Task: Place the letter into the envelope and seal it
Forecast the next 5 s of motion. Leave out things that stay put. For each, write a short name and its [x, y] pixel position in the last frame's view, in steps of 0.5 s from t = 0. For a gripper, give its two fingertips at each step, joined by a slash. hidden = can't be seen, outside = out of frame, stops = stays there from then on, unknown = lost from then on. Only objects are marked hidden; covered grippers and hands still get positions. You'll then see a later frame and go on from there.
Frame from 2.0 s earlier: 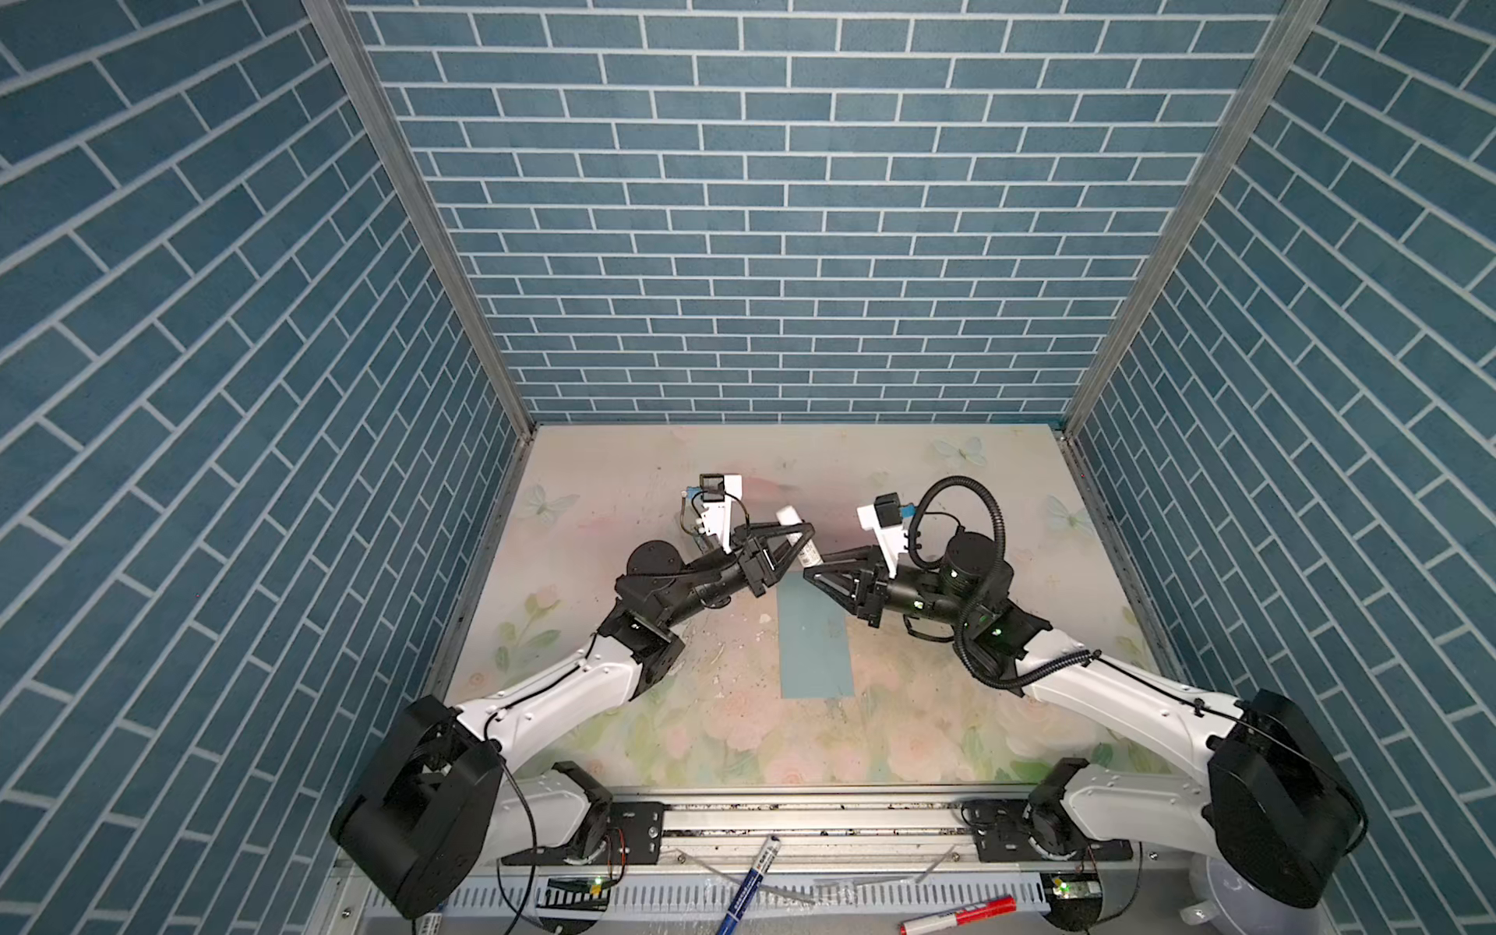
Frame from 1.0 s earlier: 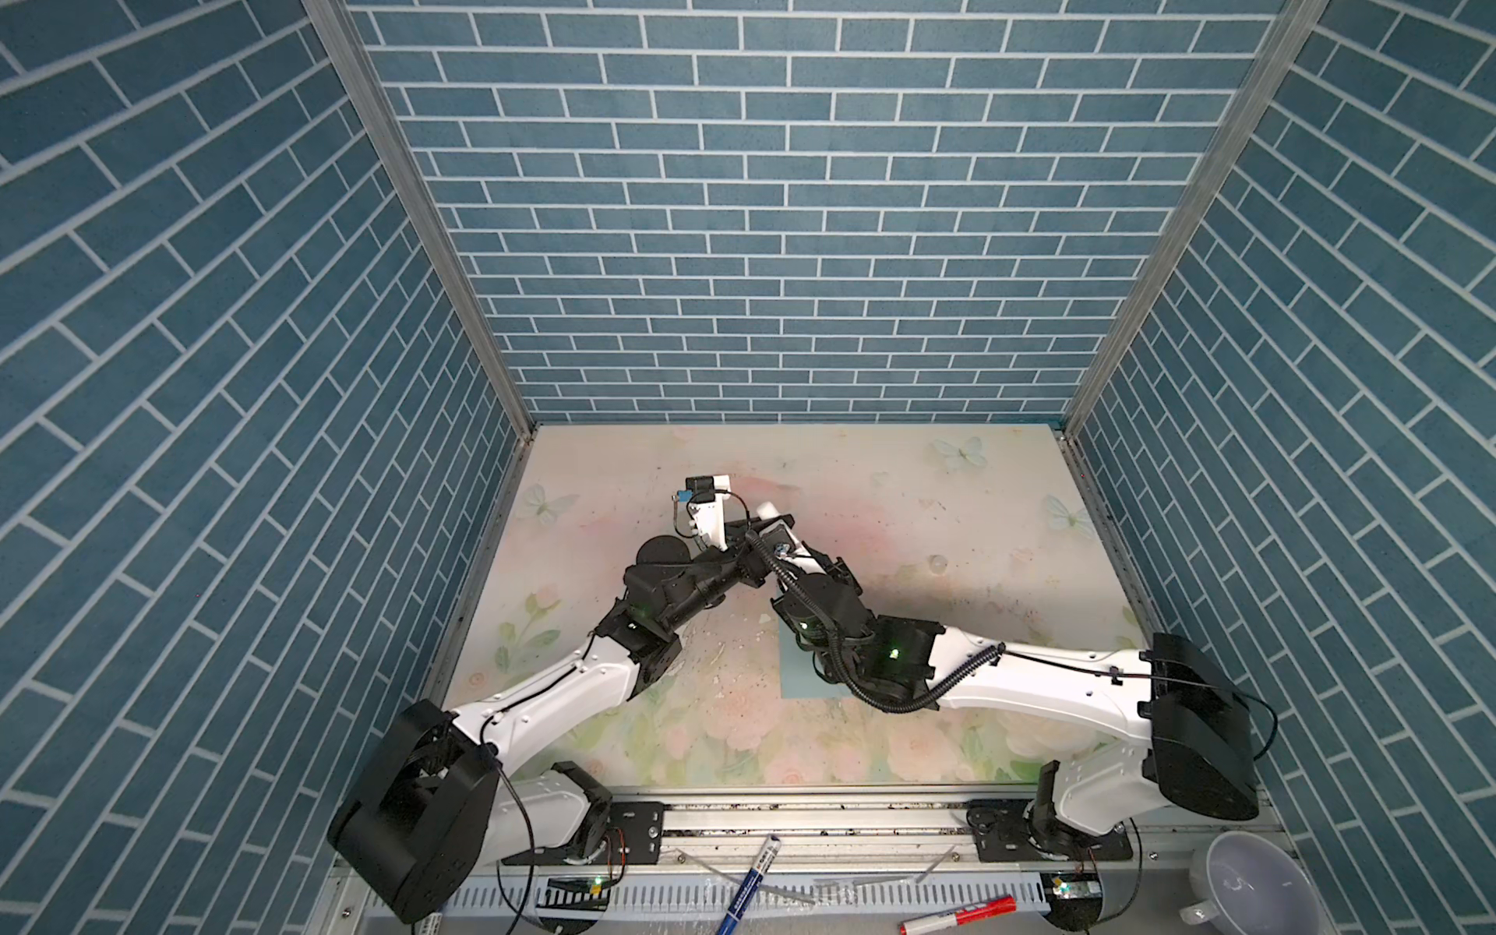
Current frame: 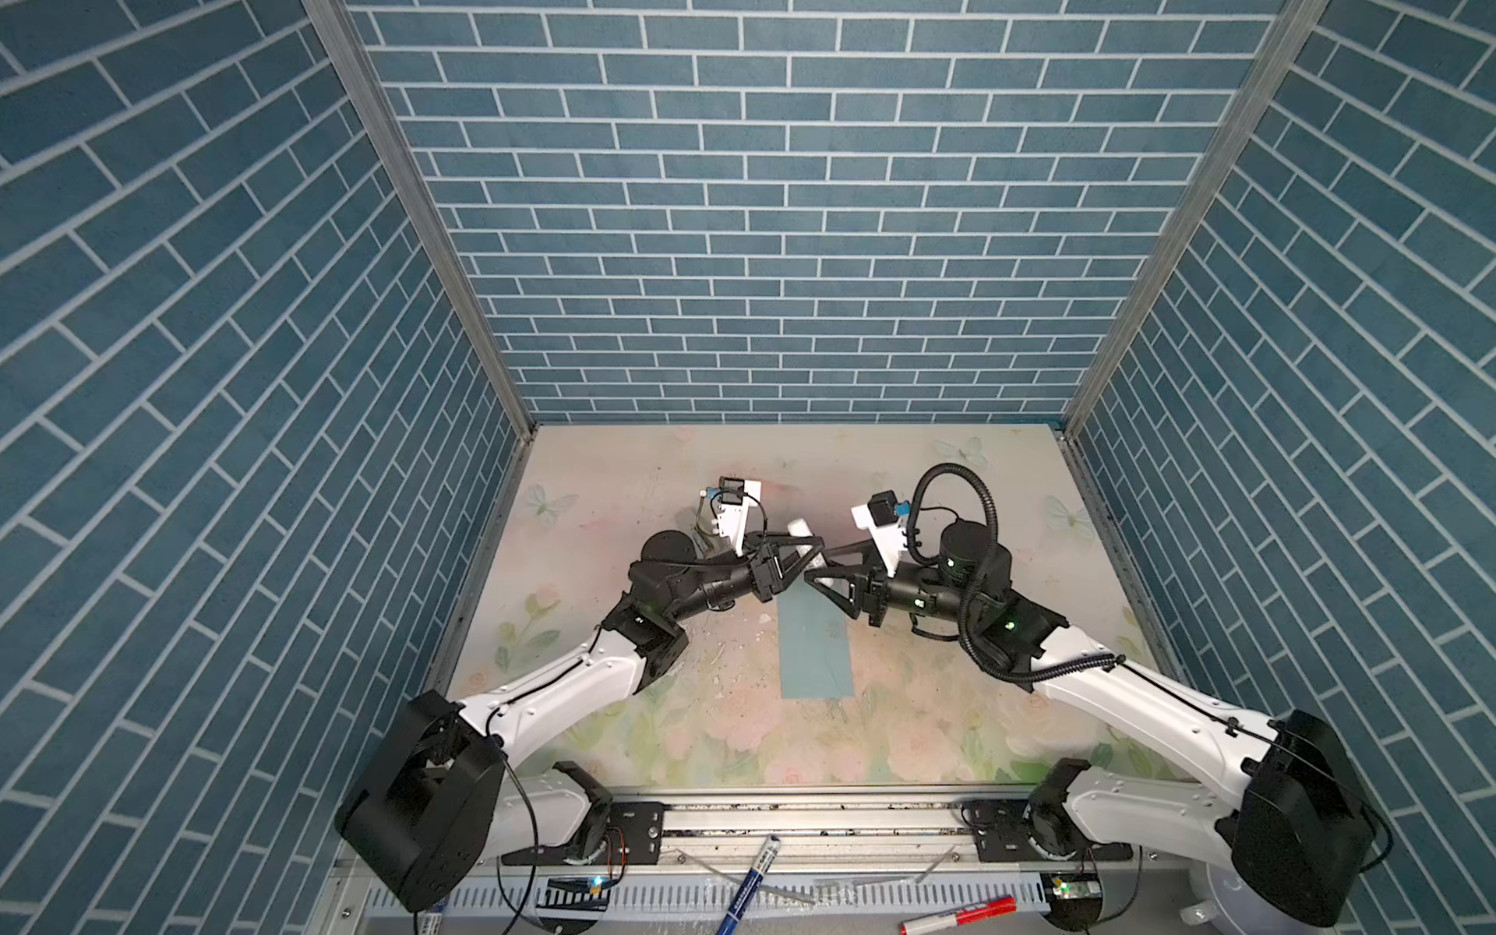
white glue stick: [809, 547] [809, 545] [804, 542] [801, 544] [798, 541] [794, 538] [788, 533] [783, 532] [797, 545] stops

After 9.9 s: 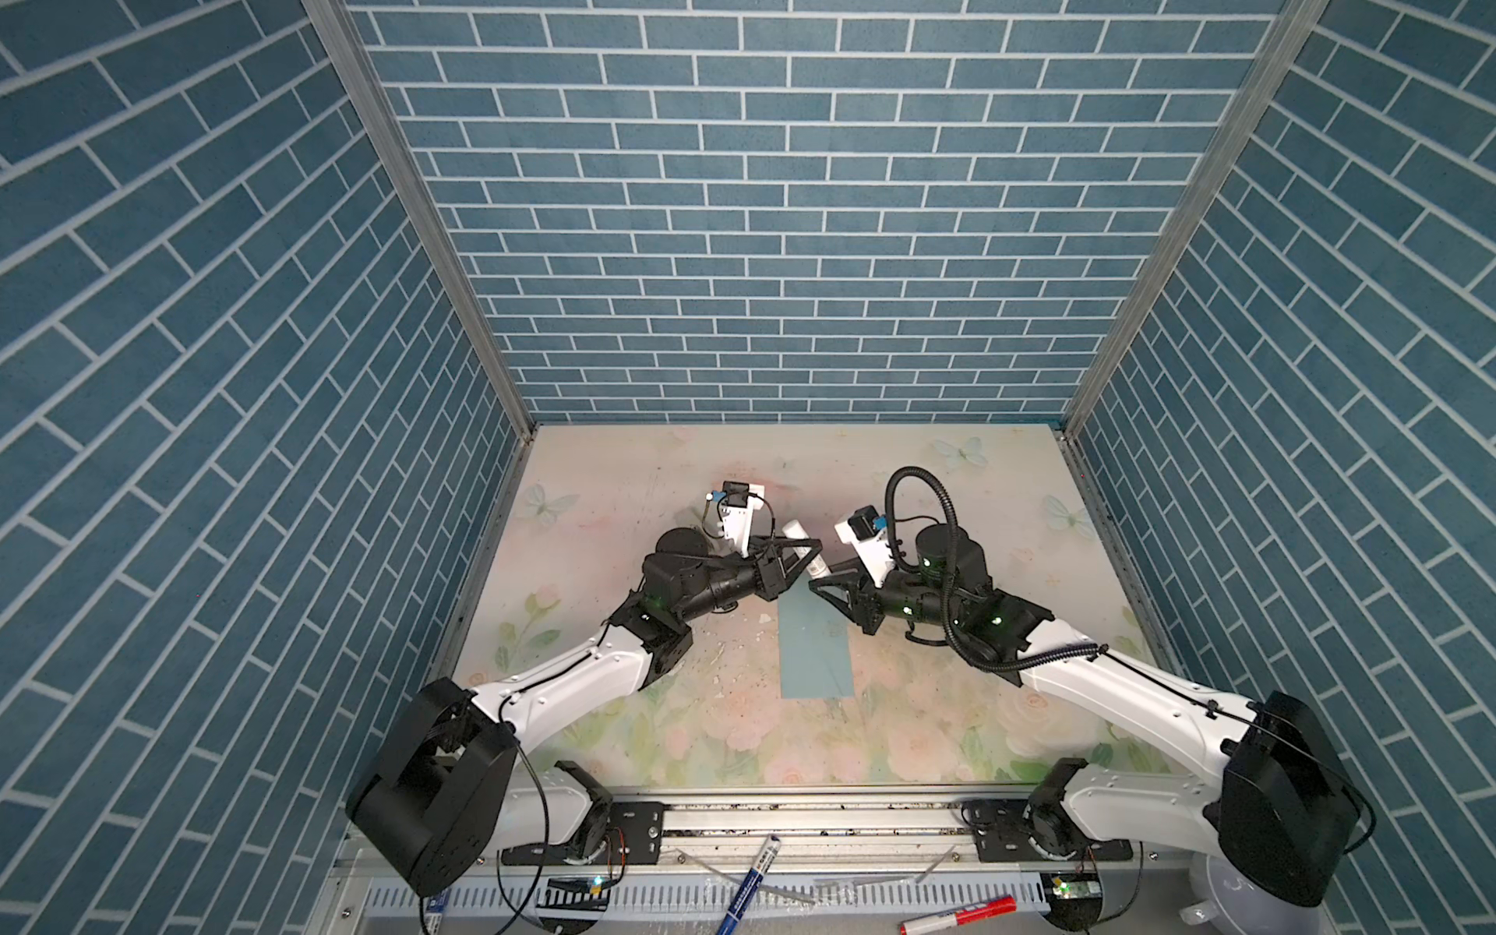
robot's right gripper: [812, 582]/[819, 573] [807, 567]/[820, 558] [803, 559]/[831, 540] [806, 595]/[826, 566] [812, 596]/[823, 578] [816, 594]/[823, 584] [809, 567]/[823, 557] [811, 556]/[832, 541] [829, 589]/[852, 558] [823, 597]/[835, 576] [824, 586]/[830, 577]

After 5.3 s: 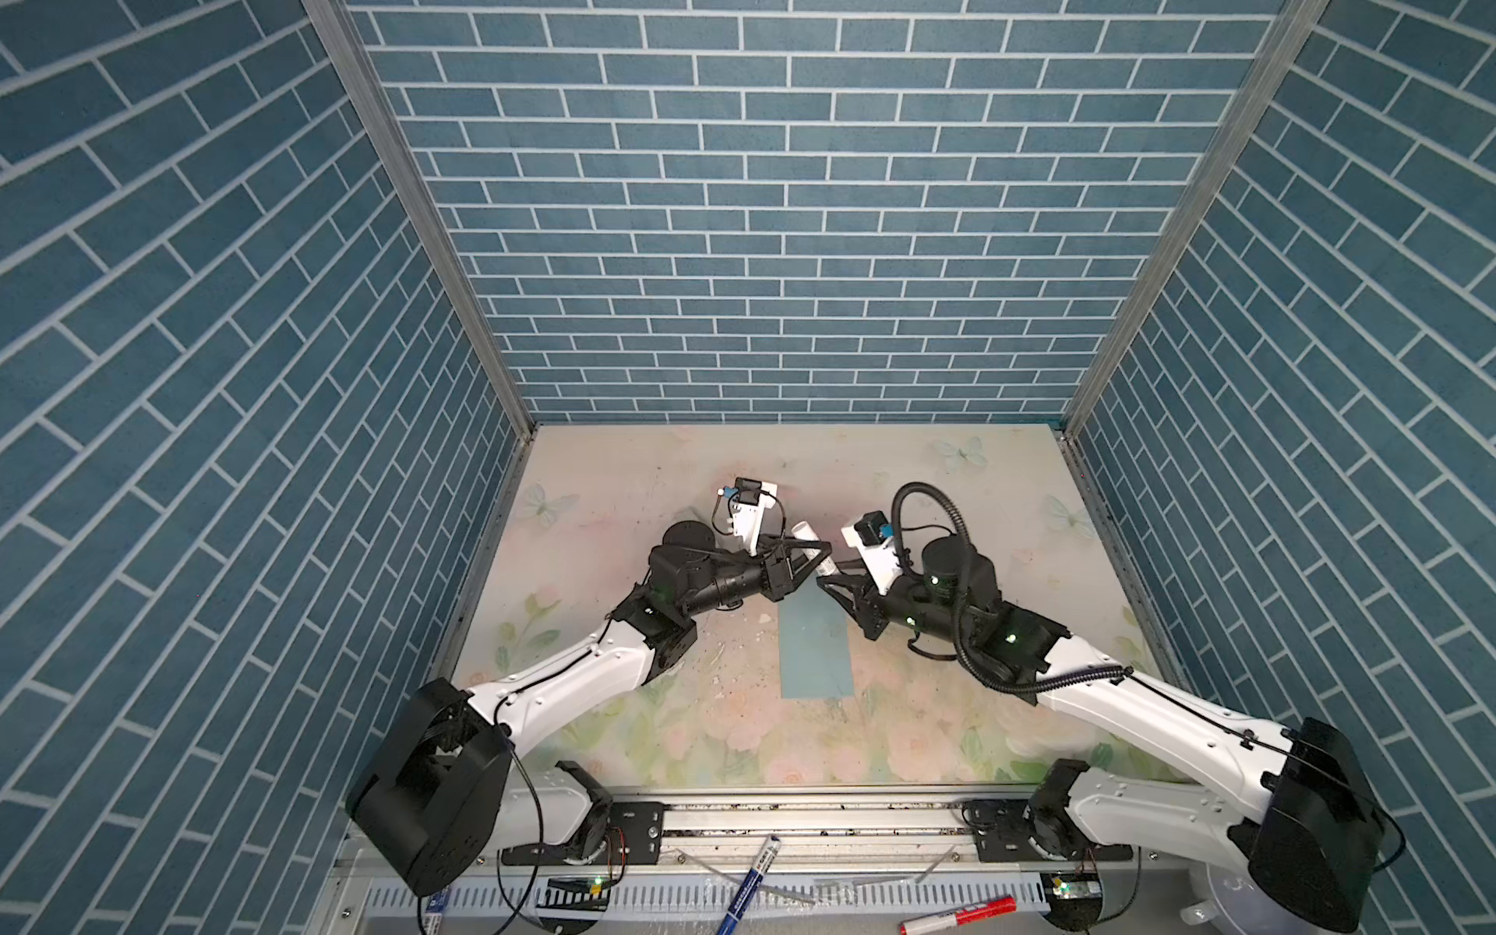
robot's right gripper: [821, 576]/[830, 567] [814, 550]/[827, 542] [828, 568]/[859, 538] [832, 592]/[850, 564] [836, 590]/[845, 569] [833, 584]/[836, 575] [831, 578]/[836, 569] [825, 573]/[836, 564] [820, 558]/[833, 549] [819, 545]/[833, 538] [816, 557]/[830, 547]

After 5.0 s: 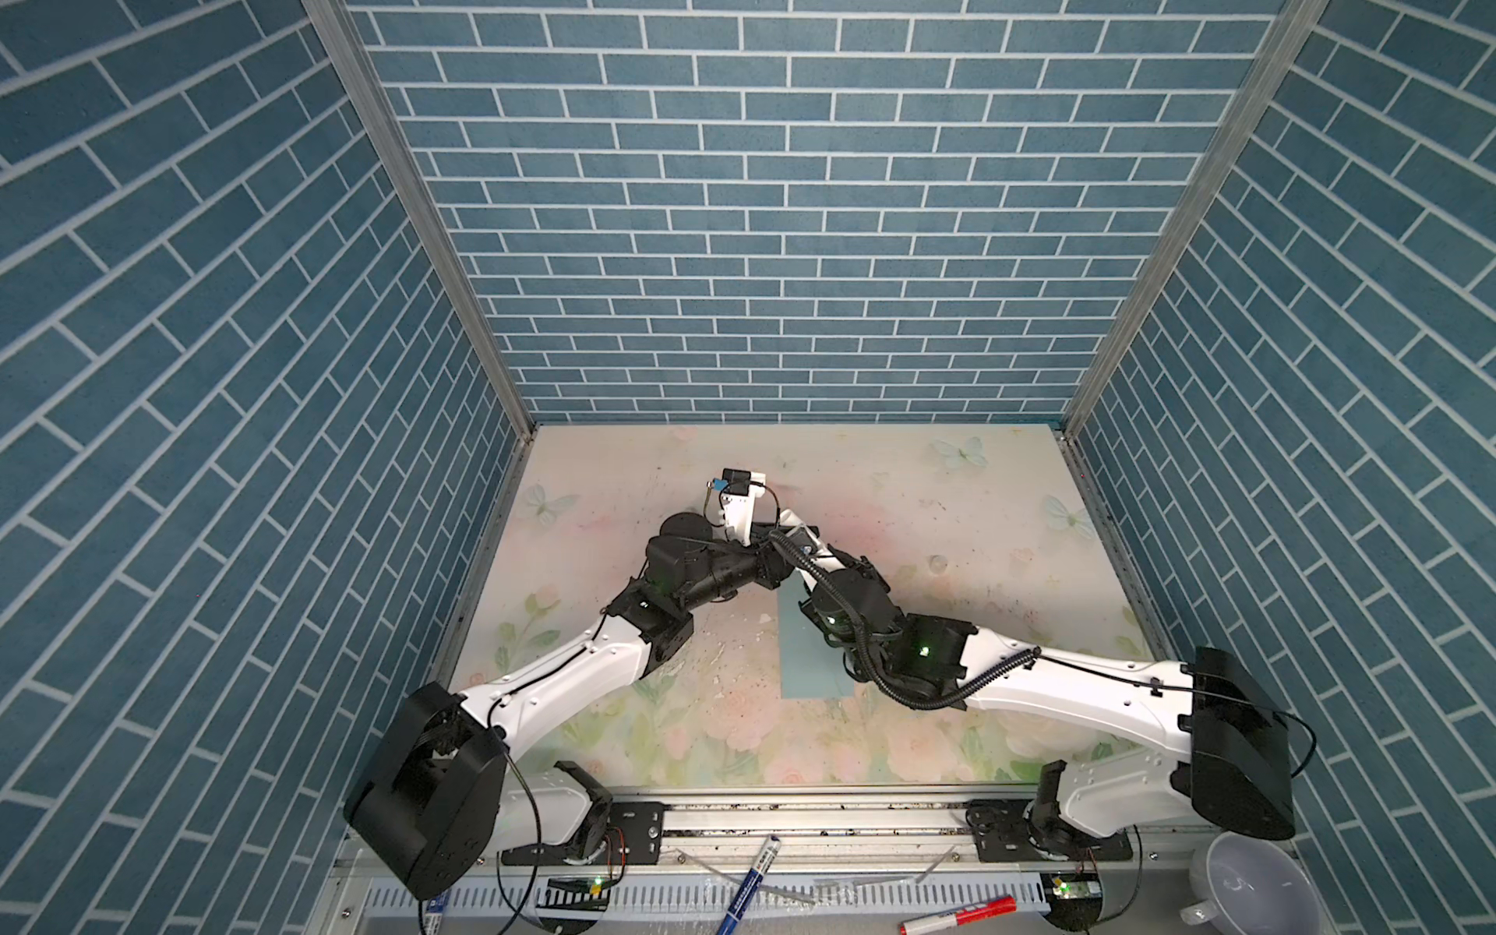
white glue stick: [802, 535] [804, 561] [798, 570] [792, 580] [798, 606] [804, 631] [809, 652] [809, 652] [807, 654] [819, 651] [835, 650]
robot's left gripper: [809, 530]/[818, 533] [809, 551]/[819, 559] [804, 568]/[813, 579] [797, 569]/[807, 582] [809, 622]/[820, 634] [814, 631]/[824, 643] [815, 633]/[826, 644] [812, 632]/[827, 647] [813, 635]/[824, 646] [824, 637]/[834, 650] [842, 653]/[847, 669]
robot's right gripper: [816, 557]/[830, 547] [825, 580]/[861, 544] [837, 601]/[869, 560] [841, 596]/[876, 560] [883, 577]/[928, 555] [886, 581]/[930, 562] [884, 582]/[928, 562] [877, 587]/[920, 567] [873, 592]/[915, 570] [852, 619]/[888, 588] [846, 652]/[870, 611]

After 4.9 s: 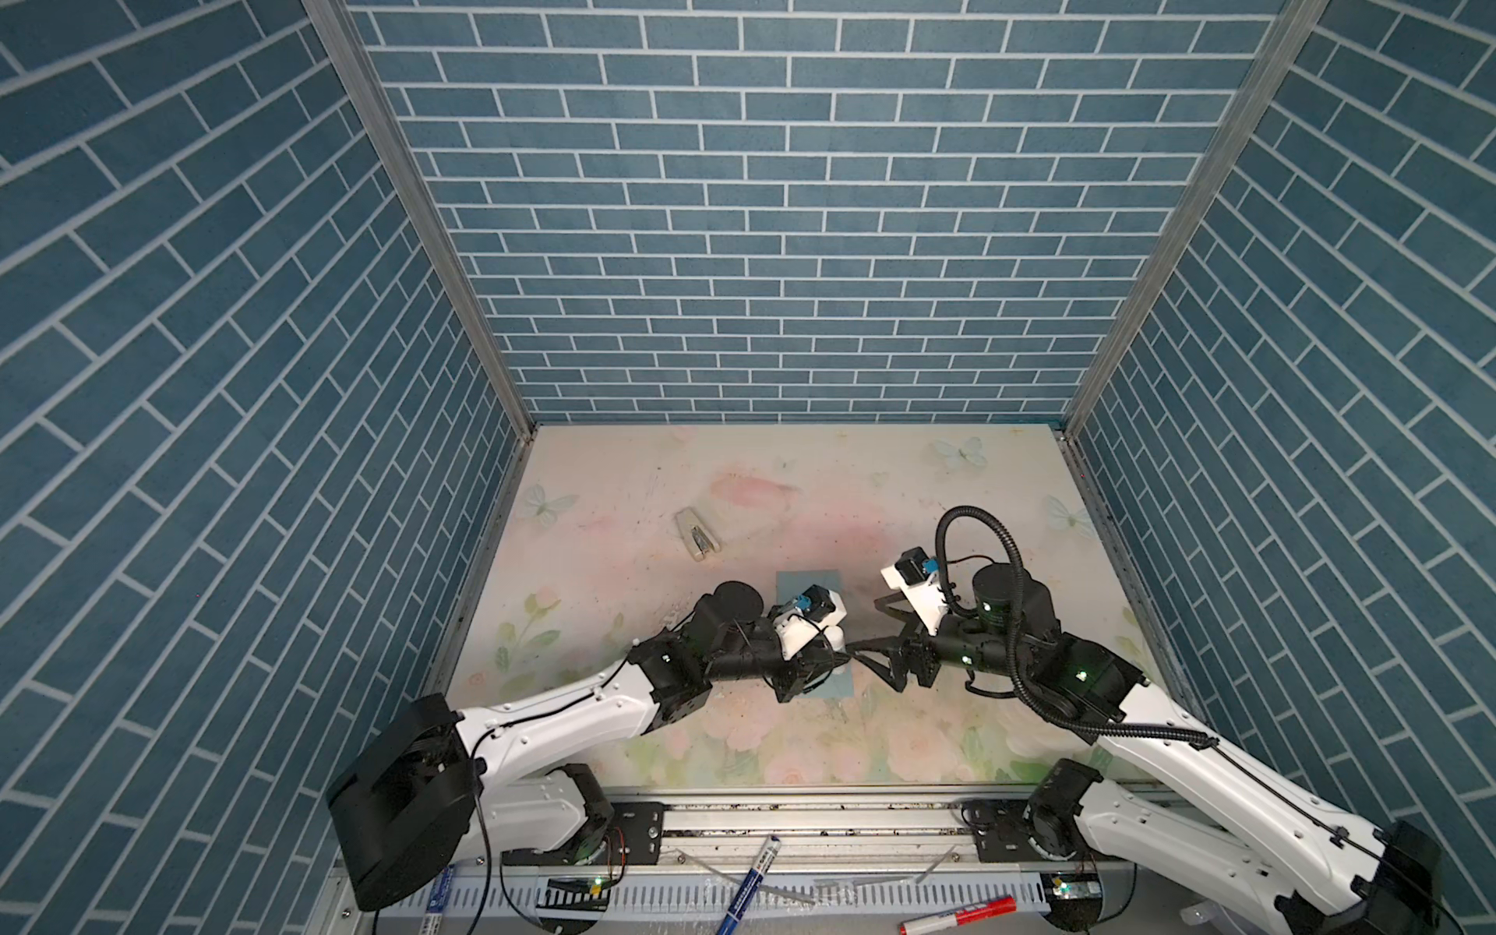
white glue stick: [834, 647] [836, 656] [837, 662] [836, 659] [835, 652] [837, 642] [836, 624] [828, 613] [816, 609] stops
robot's left gripper: [842, 642]/[849, 658] [843, 661]/[847, 678] [845, 657]/[850, 674] [844, 655]/[849, 670] [842, 653]/[847, 668] [843, 630]/[853, 653] [837, 621]/[848, 646] [838, 614]/[845, 626] [827, 609]/[835, 622] [809, 618]/[817, 634] [811, 612]/[819, 629]
robot's right gripper: [848, 646]/[875, 606] [835, 655]/[850, 621] [828, 651]/[836, 630] [823, 644]/[826, 635] [822, 639]/[826, 629] [827, 613]/[831, 605] [833, 594]/[839, 586] [827, 584]/[832, 577] [847, 576]/[872, 559] [933, 545]/[984, 545] [941, 554]/[988, 560]

